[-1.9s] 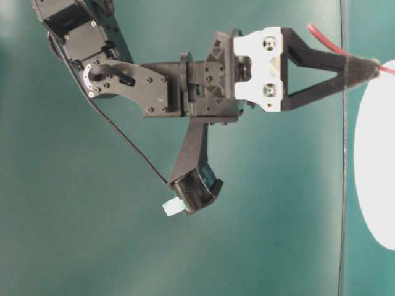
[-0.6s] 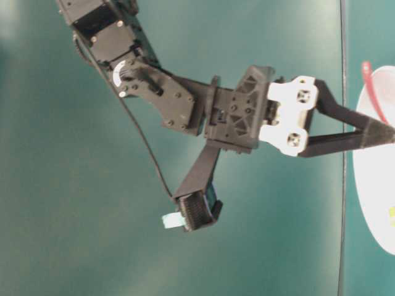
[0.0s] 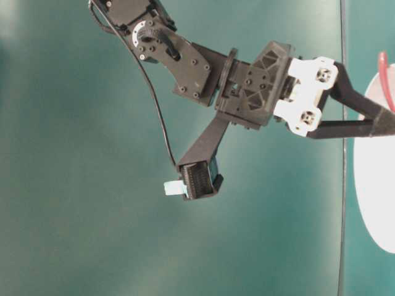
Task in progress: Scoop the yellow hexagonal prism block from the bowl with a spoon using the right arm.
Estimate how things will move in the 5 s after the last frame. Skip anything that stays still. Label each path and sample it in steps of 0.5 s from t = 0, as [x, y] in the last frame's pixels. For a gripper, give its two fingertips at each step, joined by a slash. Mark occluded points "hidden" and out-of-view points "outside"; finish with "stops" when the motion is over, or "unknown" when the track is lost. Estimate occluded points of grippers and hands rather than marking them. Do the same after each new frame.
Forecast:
red plastic spoon: [392, 111] [362, 156] hidden hidden hidden hidden hidden hidden hidden hidden hidden
robot's right gripper: outside/[386, 132] [343, 143]/[334, 137] [308, 130]/[304, 126] [299, 119]/[296, 117] [295, 119]/[293, 117] [293, 124]/[294, 116] [292, 134]/[305, 107] [290, 144]/[306, 112] [281, 183]/[316, 114] [350, 184]/[379, 98] outside

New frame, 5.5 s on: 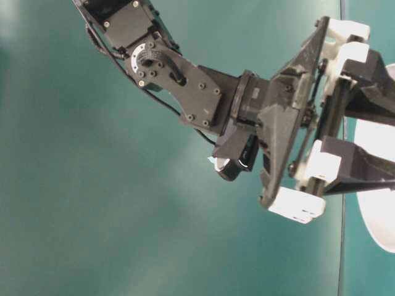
red plastic spoon: hidden hidden [391, 133] [347, 134] hidden hidden hidden hidden hidden hidden hidden
robot's right gripper: outside outside outside [319, 154]/[322, 118] [315, 67]/[309, 58] [296, 74]/[295, 65] [356, 116]/[349, 99] [380, 140]/[358, 107] outside/[391, 100] outside outside

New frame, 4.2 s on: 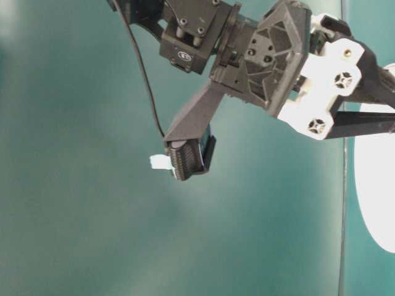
red plastic spoon: hidden hidden hidden [331, 139] [345, 73] hidden hidden hidden hidden hidden hidden
robot's right gripper: outside outside outside [339, 122]/[333, 102] [322, 14]/[313, 14] outside outside outside outside outside outside

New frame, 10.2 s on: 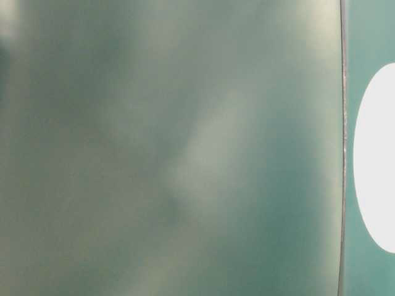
red plastic spoon: hidden [376, 22] [341, 60] [326, 80] [339, 85] [364, 82] [362, 82] [372, 81] [381, 89] [385, 118] [385, 133]
robot's right gripper: outside outside [311, 18]/[308, 26] [294, 42]/[299, 46] [308, 60]/[317, 61] [333, 61]/[336, 60] [329, 67]/[328, 66] [348, 68]/[345, 67] [365, 81]/[359, 78] [371, 119]/[363, 113] [358, 155]/[351, 146]

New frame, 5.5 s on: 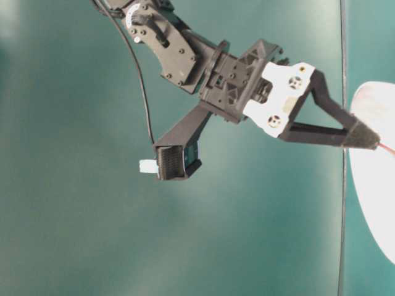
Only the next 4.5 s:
red plastic spoon: [386, 149] [389, 148] [388, 147] [386, 140] [382, 137] [379, 133] [379, 128] [329, 132] [286, 127] [280, 127]
yellow hexagonal block: hidden hidden hidden [392, 214] [389, 195] [386, 175] [387, 167] [331, 169] [282, 163] [275, 164]
robot's right gripper: [372, 154]/[363, 144] [379, 153]/[369, 143] [377, 155]/[368, 145] [372, 148]/[363, 138] [373, 139]/[364, 130] [363, 112]/[356, 105] [366, 96]/[359, 91] [312, 97]/[311, 94] [262, 87]/[268, 87] [258, 89]/[264, 88]

